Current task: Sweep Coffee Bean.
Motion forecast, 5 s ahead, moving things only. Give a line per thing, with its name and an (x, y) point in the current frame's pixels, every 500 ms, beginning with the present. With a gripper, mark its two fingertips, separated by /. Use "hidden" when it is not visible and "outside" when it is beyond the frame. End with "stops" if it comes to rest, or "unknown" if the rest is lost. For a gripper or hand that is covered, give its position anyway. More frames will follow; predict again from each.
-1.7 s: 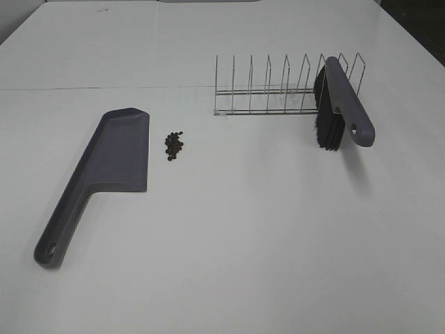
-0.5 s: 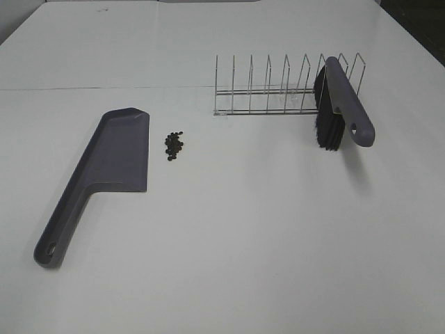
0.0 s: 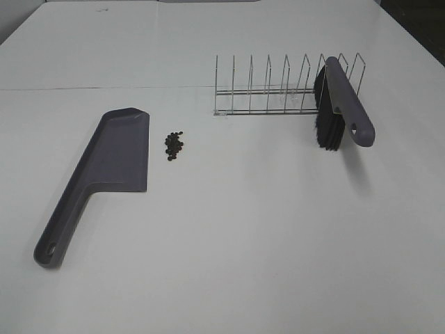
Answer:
gray dustpan: (102, 175) (102, 175) (102, 175) (102, 175) (102, 175) (102, 175) (102, 175) (102, 175) (102, 175) (98, 165) (95, 153)
left gripper: outside outside outside outside outside outside outside (2, 140)/(51, 141) (31, 195)/(83, 197) (43, 198)/(84, 199) (52, 193)/(79, 194)

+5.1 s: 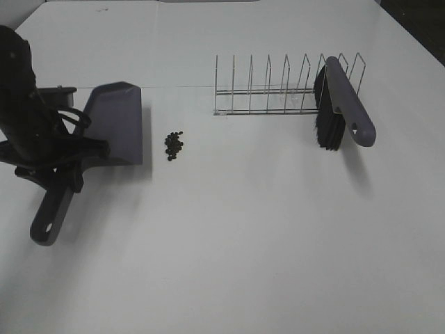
gray dustpan: (94, 150) (91, 138) (89, 133) (88, 136) (89, 137) (89, 139) (89, 141) (89, 142) (90, 146) (90, 153) (108, 172)
gray brush with black bristles: (339, 105) (339, 105) (339, 105) (339, 105) (339, 105) (340, 105) (345, 98) (363, 51) (366, 30) (338, 85) (326, 120)
left gripper: (54, 191)/(78, 192) (50, 181)/(74, 182) (47, 176)/(72, 177) (45, 178)/(71, 179) (46, 179)/(72, 180) (46, 180)/(71, 182) (45, 181)/(71, 182) (45, 181)/(71, 183) (45, 184)/(70, 185) (44, 189)/(69, 191) (61, 208)/(85, 212)
right gripper: outside outside (408, 47)/(444, 59) (355, 24)/(405, 35) (326, 42)/(374, 47) (321, 81)/(361, 84) (328, 93)/(354, 94) outside outside (293, 101)/(319, 98) (295, 120)/(320, 117)

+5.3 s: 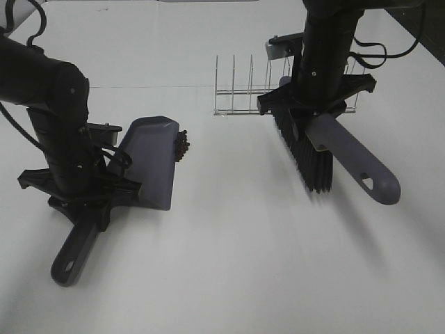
gray brush with black bristles: (325, 138) (256, 161) (230, 142) (207, 120) (272, 86) (295, 102) (372, 61) (397, 91) (381, 115) (366, 113) (352, 103)
dark coffee beans: (181, 145) (184, 147) (161, 154) (137, 160) stops
right gripper: (297, 139)/(321, 136) (228, 165)/(249, 158) (203, 146)/(225, 139) (181, 124)/(204, 117) (247, 85)/(270, 80) (269, 103)/(293, 98) (346, 61)/(370, 58) (373, 91)/(397, 90) (355, 114)/(377, 112) (342, 111)/(364, 111) (332, 102)/(352, 101)

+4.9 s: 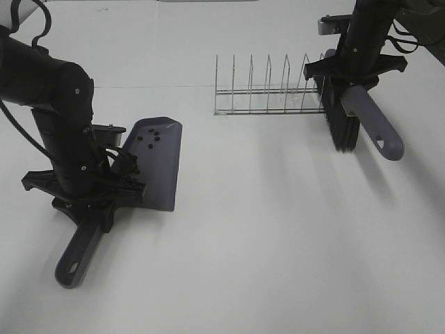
gray dustpan: (129, 189) (129, 189) (129, 188) (130, 184) (136, 183) stops
gray brush with black bristles: (354, 106) (348, 98) stops
left gripper: (83, 228)/(106, 232) (83, 228)/(106, 232) (83, 226)/(106, 231) (85, 223)/(110, 225) (93, 223)/(124, 223) (88, 221)/(133, 221) outside outside outside outside outside
right gripper: (333, 105)/(353, 104) (330, 96)/(351, 95) (330, 91)/(358, 91) (326, 70)/(369, 71) (323, 68)/(367, 69) (333, 64)/(377, 66) (376, 92)/(415, 99) (410, 115)/(444, 125) outside outside outside

